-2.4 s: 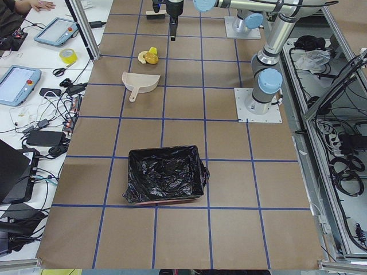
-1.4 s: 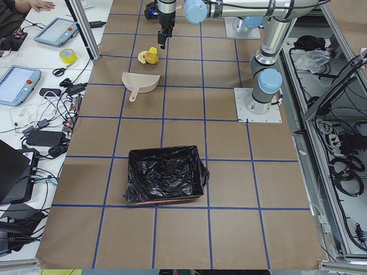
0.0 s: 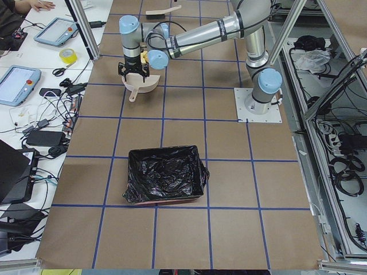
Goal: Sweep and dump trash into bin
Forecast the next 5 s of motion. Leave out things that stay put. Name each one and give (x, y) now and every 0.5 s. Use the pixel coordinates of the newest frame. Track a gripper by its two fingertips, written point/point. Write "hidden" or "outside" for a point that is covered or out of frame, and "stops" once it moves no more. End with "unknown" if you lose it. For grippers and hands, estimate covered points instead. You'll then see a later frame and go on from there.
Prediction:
beige hand brush with black bristles: (161, 13) (161, 13) (161, 13) (161, 12) (160, 11) (160, 13) (161, 20) (162, 28) (164, 32) (164, 36) (163, 40)
robot's left gripper: (127, 81)/(143, 82) (125, 89)/(141, 90) (126, 96)/(141, 97) (127, 98)/(142, 99) (128, 98)/(142, 98) (131, 98)/(140, 98) (134, 99)/(136, 99) (134, 99)/(137, 99) (128, 97)/(142, 97) (129, 96)/(143, 95) (133, 97)/(139, 96)
robot's right gripper: (175, 3)/outside (176, 10)/(173, 4) (177, 12)/(174, 7) (177, 13)/(175, 8) (177, 11)/(176, 10) (174, 10)/(174, 8) (174, 19)/(174, 16) (178, 30)/(178, 27) (180, 36)/(182, 34) (180, 40)/(182, 38) (178, 46)/(179, 43)

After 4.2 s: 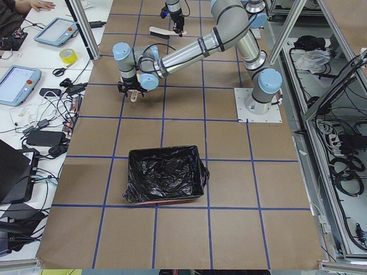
beige hand brush with black bristles: (165, 33) (164, 37) (163, 42) hidden hidden hidden hidden hidden hidden hidden hidden
robot's right gripper: (181, 38)/(182, 35) (180, 42)/(181, 40) (178, 47)/(179, 44) (178, 50)/(180, 48) (175, 55)/(176, 52) (175, 59)/(176, 56) (173, 62)/(174, 59) (176, 65)/(177, 62) (182, 70)/(182, 67) (179, 63)/(179, 60) (172, 48)/(172, 45)

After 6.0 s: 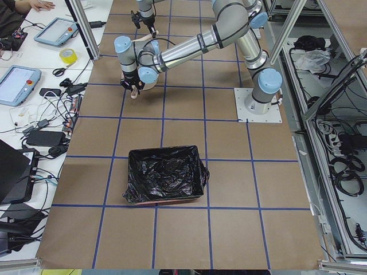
beige dustpan: (139, 80) (139, 80) (139, 80) (139, 80) (139, 80) (139, 80) (139, 80) (139, 80) (139, 80) (139, 80) (145, 89)
beige hand brush with black bristles: (143, 40) (143, 42) (143, 44) hidden hidden hidden hidden hidden (146, 27) (152, 14) (155, 10)
robot's left gripper: (133, 94)/(139, 94) (134, 94)/(139, 94) (134, 94)/(139, 94) (134, 94)/(139, 94) (134, 94)/(139, 94) (134, 94)/(139, 94) (134, 94)/(139, 94) (134, 94)/(139, 94) (134, 94)/(139, 94) (133, 96)/(138, 96) (135, 101)/(141, 101)
robot's right gripper: (154, 39)/(152, 36) (149, 42)/(147, 39) (155, 48)/(153, 45) (161, 56)/(159, 53) (165, 63)/(164, 60) (164, 64)/(164, 61) (164, 60)/(164, 57) (162, 47)/(162, 44) (164, 27)/(164, 25) (168, 14)/(169, 12) (174, 9)/(174, 7)

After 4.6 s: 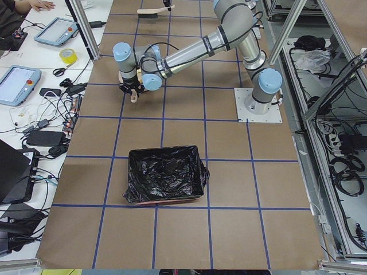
beige dustpan: (139, 80) (146, 90) (153, 101) (167, 122) (171, 141) (169, 166) (168, 180) (170, 185) (174, 187) (164, 161) (155, 134)
beige hand brush with black bristles: (153, 11) (156, 10) (158, 9) (159, 11) stops
yellow sponge: hidden hidden (160, 92) (174, 112) (177, 133) (176, 158) (175, 170) hidden hidden hidden hidden
golden oval bread roll: hidden hidden (158, 100) (171, 121) (175, 142) (173, 168) (174, 180) (179, 177) (187, 169) stops
curved croissant: hidden hidden (150, 95) (163, 116) (166, 136) (165, 162) (164, 171) (169, 170) (175, 166) stops
robot's left gripper: (133, 97)/(138, 96) (136, 103)/(141, 103) (142, 118)/(148, 119) (151, 140)/(158, 141) (152, 163)/(160, 165) (146, 190)/(154, 192) (144, 202)/(153, 205) (144, 204)/(152, 207) (150, 200)/(159, 203) (151, 194)/(159, 198) (140, 162)/(147, 165)
robot's right gripper: (169, 12)/(170, 10) (174, 9)/(174, 7) (174, 10)/(174, 8) (174, 11)/(174, 9) (174, 11)/(174, 9) (174, 11)/(174, 9) (174, 12)/(174, 8) (173, 9)/(173, 4) outside outside outside

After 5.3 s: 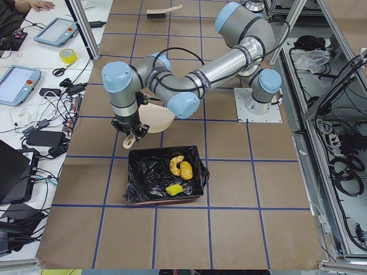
beige dustpan: (150, 120) (141, 94) (140, 89) (140, 86) (140, 83) (141, 84) (142, 85) stops
robot's left gripper: (131, 138)/(138, 140) (125, 108)/(132, 109) (125, 100)/(131, 100) (128, 94)/(133, 95) (131, 95)/(136, 95) (132, 96)/(138, 96) (134, 97)/(139, 97) (135, 98)/(140, 98) (133, 99)/(140, 98) (136, 89)/(144, 88) (144, 70)/(154, 67)

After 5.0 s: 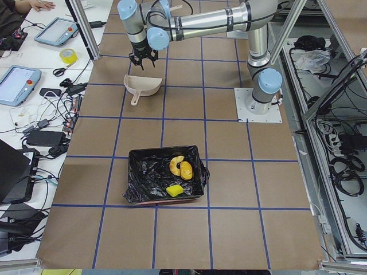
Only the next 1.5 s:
robot's left gripper: (143, 70)/(154, 67) (148, 54)/(158, 49) (153, 43)/(159, 35) (152, 41)/(156, 30)

